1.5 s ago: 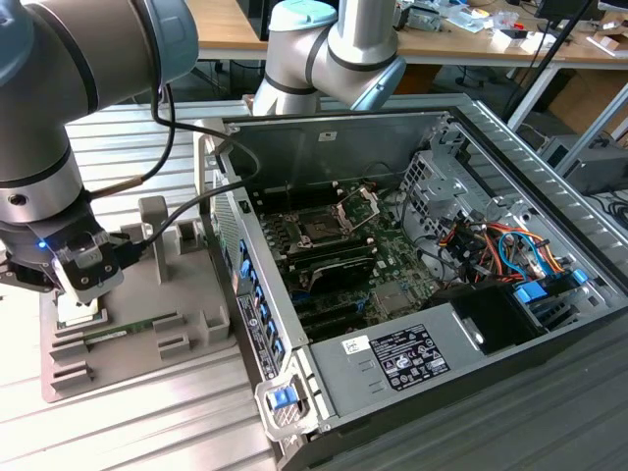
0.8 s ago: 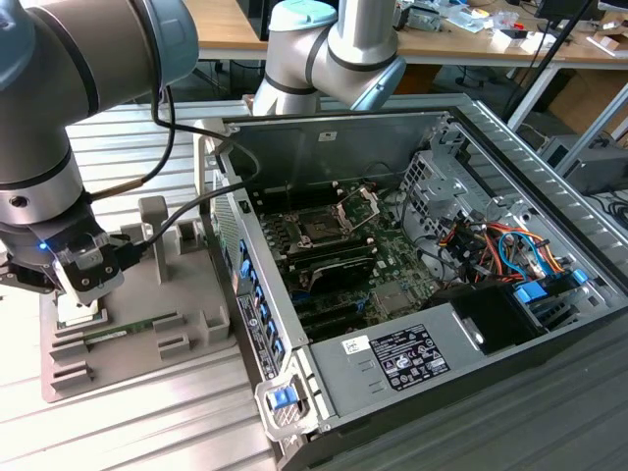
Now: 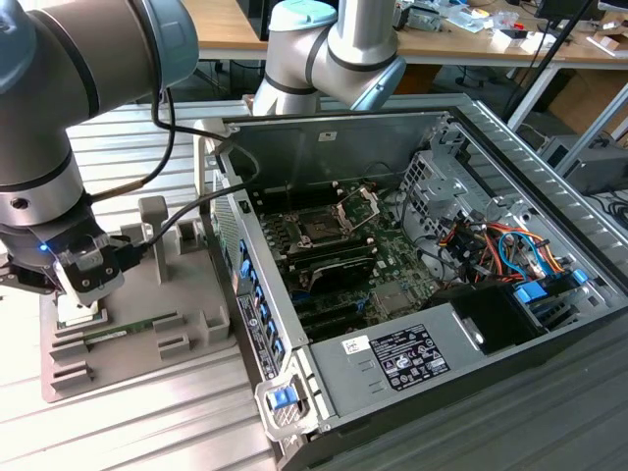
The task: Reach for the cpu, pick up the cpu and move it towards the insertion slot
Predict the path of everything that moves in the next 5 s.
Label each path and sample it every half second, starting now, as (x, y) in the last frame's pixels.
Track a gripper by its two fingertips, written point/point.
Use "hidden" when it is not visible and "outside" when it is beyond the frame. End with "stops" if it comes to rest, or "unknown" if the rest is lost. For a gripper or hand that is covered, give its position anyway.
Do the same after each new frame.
gripper: (85, 298)/(85, 298) (82, 298)/(82, 298) (79, 300)/(78, 300) (78, 302)/(78, 302) (77, 303)/(77, 303) (74, 304)/(73, 304) (74, 303)/(73, 303) (75, 301)/(74, 301) (75, 301)/(74, 301) (80, 300)/(69, 302) (90, 297)/(57, 304)

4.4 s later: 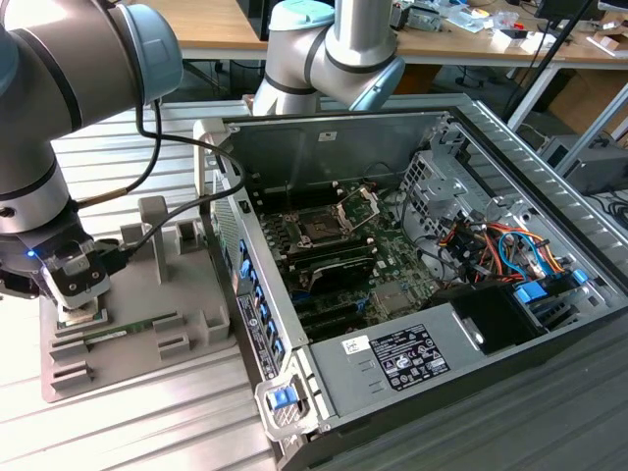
gripper: (77, 300)/(72, 301) (88, 297)/(60, 304) (96, 294)/(50, 305) (96, 295)/(50, 305) (97, 294)/(51, 306) (98, 294)/(53, 307) (99, 295)/(55, 309) stops

